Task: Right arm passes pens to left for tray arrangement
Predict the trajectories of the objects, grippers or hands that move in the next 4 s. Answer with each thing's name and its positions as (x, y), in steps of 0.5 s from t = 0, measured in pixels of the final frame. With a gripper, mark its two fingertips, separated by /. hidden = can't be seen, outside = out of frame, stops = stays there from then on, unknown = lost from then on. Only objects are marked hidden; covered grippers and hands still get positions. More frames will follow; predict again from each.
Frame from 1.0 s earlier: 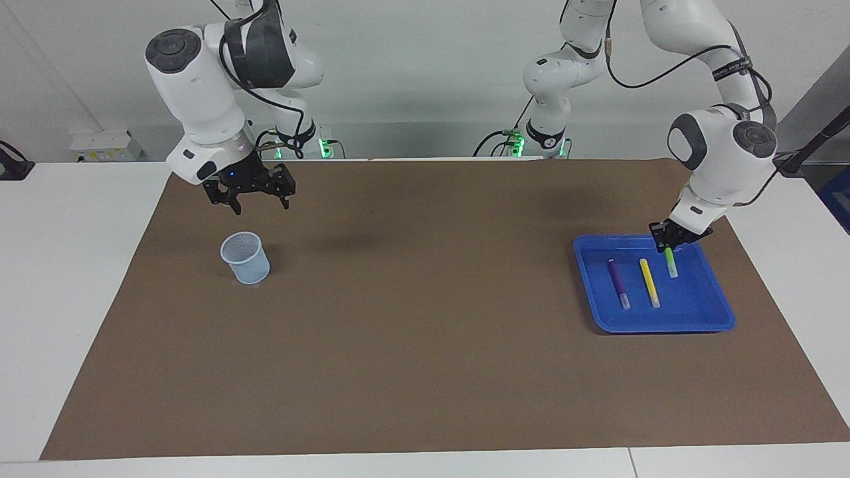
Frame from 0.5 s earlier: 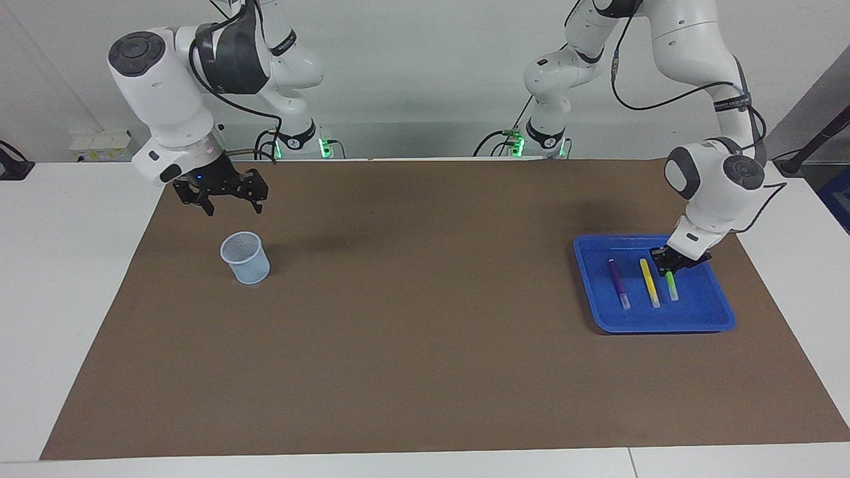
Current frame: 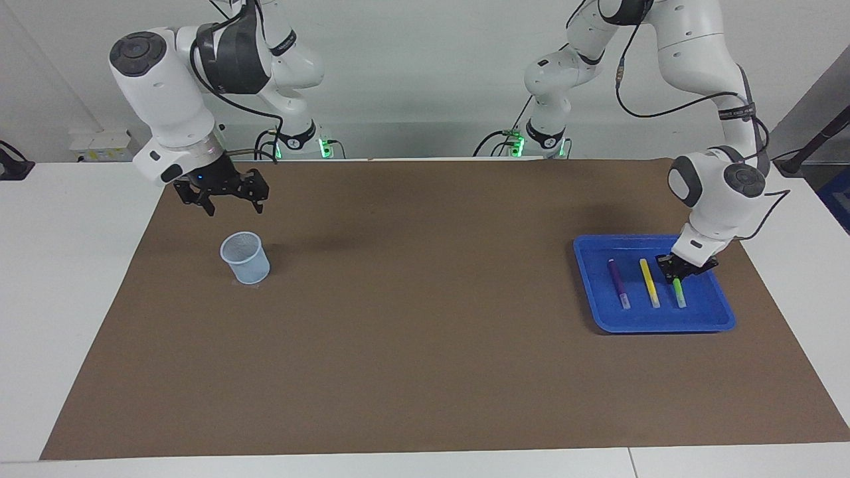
robot's left gripper: (672, 282)/(679, 282) (662, 284)/(692, 284) (665, 281)/(704, 281) (664, 261)/(704, 257) (654, 221)/(694, 216) (641, 198)/(683, 191) (649, 189)/(689, 182) (657, 187)/(698, 179) (655, 184)/(698, 180)
robot's right gripper: (215, 213)/(259, 210) (210, 213)/(256, 209) (205, 209)/(251, 205) (201, 206)/(246, 203) (200, 206)/(246, 203) (197, 202)/(244, 199) stops

